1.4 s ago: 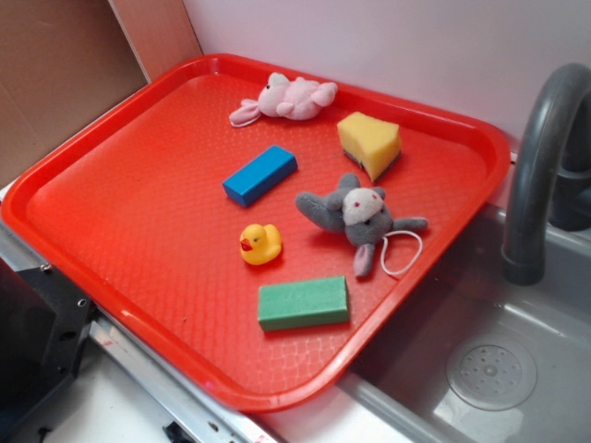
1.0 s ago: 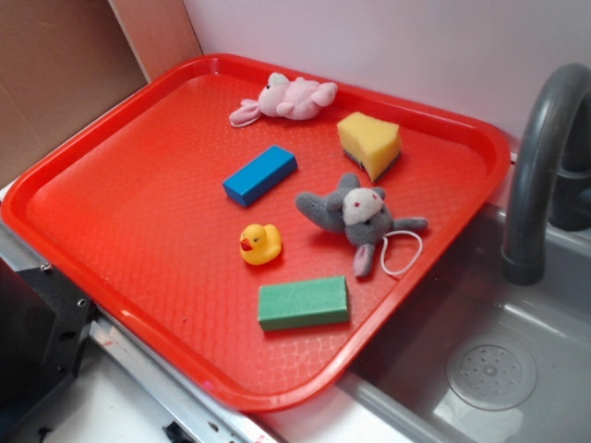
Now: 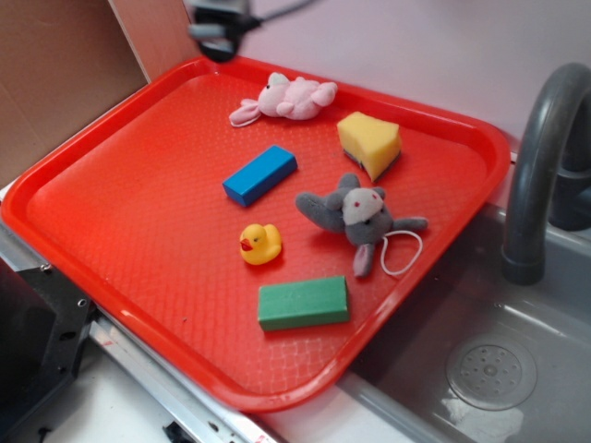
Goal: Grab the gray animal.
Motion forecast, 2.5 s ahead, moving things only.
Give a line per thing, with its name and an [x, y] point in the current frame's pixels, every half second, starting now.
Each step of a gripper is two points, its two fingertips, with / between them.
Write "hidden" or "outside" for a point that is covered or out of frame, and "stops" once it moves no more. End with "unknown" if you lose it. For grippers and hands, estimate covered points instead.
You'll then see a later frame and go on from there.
gray plush animal: [356, 215] [356, 215] [356, 215] [356, 214] [332, 176] [221, 77]
robot's right gripper: outside/[245, 45] [368, 109]/[328, 157] [397, 164]/[353, 211] [387, 203]/[341, 242] [364, 188]/[337, 220] [251, 47]/[254, 85]

